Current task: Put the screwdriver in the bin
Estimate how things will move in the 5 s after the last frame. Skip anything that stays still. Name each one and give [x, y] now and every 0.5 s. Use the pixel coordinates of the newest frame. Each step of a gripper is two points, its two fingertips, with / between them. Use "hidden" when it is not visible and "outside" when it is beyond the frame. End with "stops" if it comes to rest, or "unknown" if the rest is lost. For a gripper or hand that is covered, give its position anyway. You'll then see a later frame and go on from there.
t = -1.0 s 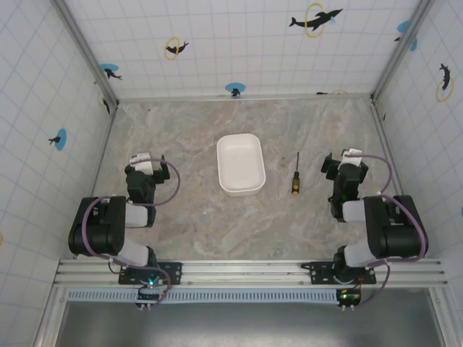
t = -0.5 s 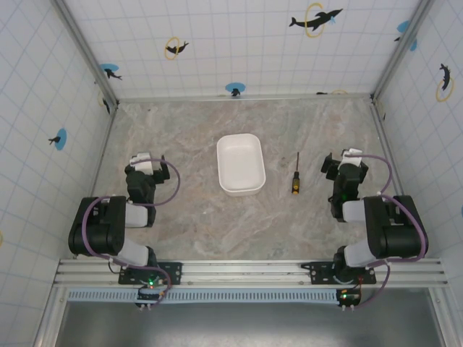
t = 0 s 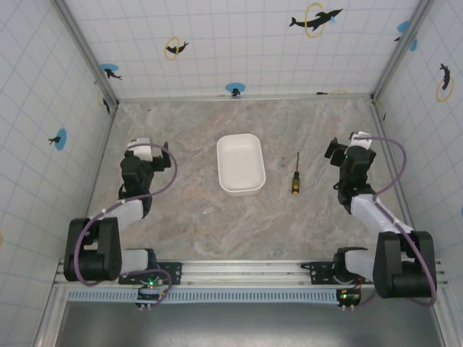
black and yellow screwdriver: [297, 175] [297, 175] [297, 175] [297, 175] [297, 175] [295, 151] [268, 140] [245, 152] [239, 164] [241, 168] [242, 170]
robot's left gripper: [141, 144]/[166, 144] [175, 152]/[194, 153] [187, 165]/[203, 165] [188, 167]/[204, 167] stops
robot's right gripper: [335, 139]/[362, 147] [298, 166]/[322, 171] [288, 185]/[308, 188] [290, 182]/[302, 184] [291, 181]/[297, 181] [291, 169]/[298, 170] [268, 143]/[275, 143] [239, 160]/[245, 159] [237, 173]/[244, 173] [239, 174]/[245, 175] [237, 174]/[247, 175]

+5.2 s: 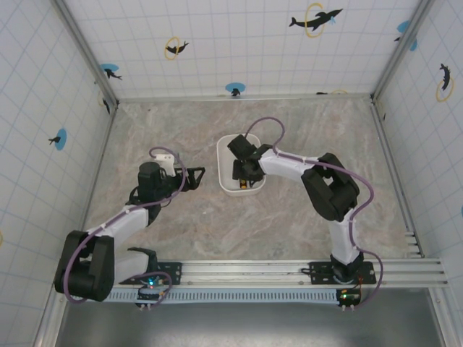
robot's left gripper: [186, 169]/[203, 169] [162, 150]/[186, 151] [141, 153]/[168, 153] [136, 157]/[160, 157] [141, 156]/[164, 156] stops
robot's right gripper: [237, 174]/[250, 175] [239, 146]/[260, 144] [314, 152]/[336, 152] [327, 157]/[348, 160] [331, 154]/[353, 159] stops

